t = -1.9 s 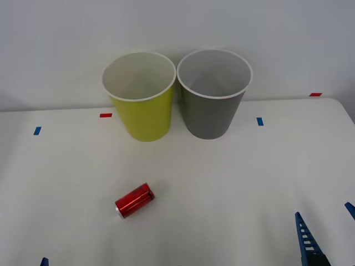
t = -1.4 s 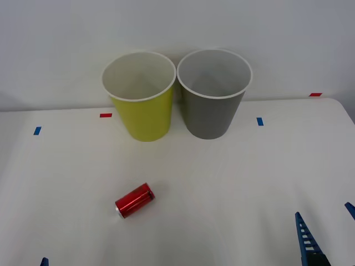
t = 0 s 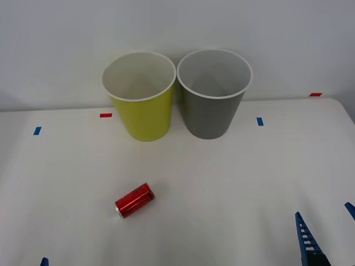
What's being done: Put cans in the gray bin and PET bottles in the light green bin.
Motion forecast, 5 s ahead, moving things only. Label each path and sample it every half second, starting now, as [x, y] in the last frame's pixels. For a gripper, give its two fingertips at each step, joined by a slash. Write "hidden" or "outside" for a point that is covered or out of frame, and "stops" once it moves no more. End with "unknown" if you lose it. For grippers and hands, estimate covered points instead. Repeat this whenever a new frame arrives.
robot's left gripper: [43, 261]/outside [43, 261]/outside [43, 261]/outside [52, 263]/[2, 259] [72, 256]/[31, 236] [91, 247]/[58, 220] [104, 237]/[75, 206] [110, 219]/[84, 186] [116, 216]/[94, 182] [132, 215]/[111, 181] [142, 212]/[118, 182]

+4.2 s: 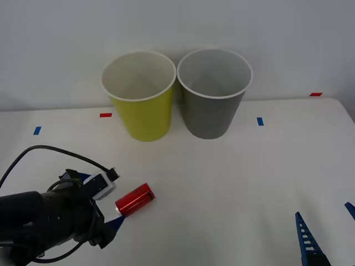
robot's left gripper: [122, 216]/[100, 182] [136, 212]/[113, 181] [148, 214]/[124, 184] [156, 211]/[133, 182] [148, 213]/[126, 185] [152, 212]/[130, 186] [148, 214]/[126, 189] [150, 215]/[127, 190] [148, 211]/[130, 192] [139, 206]/[138, 205] [141, 199]/[140, 199]

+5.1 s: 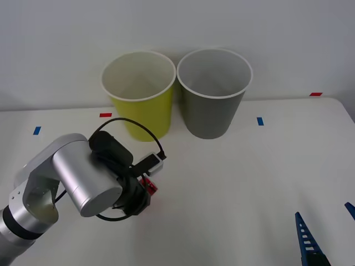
red soda can: [138, 195] [143, 173] [143, 150] [138, 108] [133, 58] [140, 26] [168, 14] [195, 3] [216, 13] [232, 20] [234, 24]
robot's left gripper: [143, 196]/[142, 196] [148, 174]/[148, 174] [149, 150]/[148, 150] [151, 107]/[151, 107] [143, 56]/[142, 55] [155, 17]/[155, 17] outside outside [229, 9]/[229, 9] [245, 20]/[245, 19] [243, 20]/[243, 20]

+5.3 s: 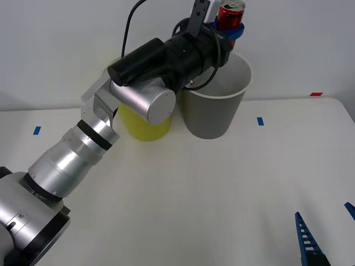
red soda can: [229, 26] [224, 28] [213, 82] hidden hidden hidden hidden hidden hidden hidden hidden
robot's left gripper: [235, 23]/[234, 23] [231, 26]/[228, 24] [243, 31]/[213, 17] [247, 31]/[211, 16] [249, 26]/[212, 10] [221, 16]/outside [156, 13]/outside [97, 37]/[51, 24] [51, 58]/[2, 50] [32, 99]/outside [37, 137]/outside

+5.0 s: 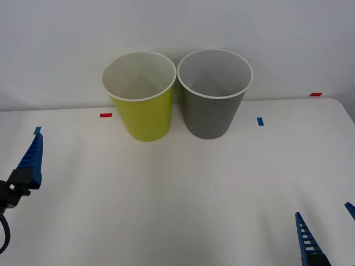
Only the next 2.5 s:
robot's left gripper: [37, 137]/outside [42, 170]/outside [42, 224]/outside [37, 248]/outside [38, 254]/outside [38, 254]/outside

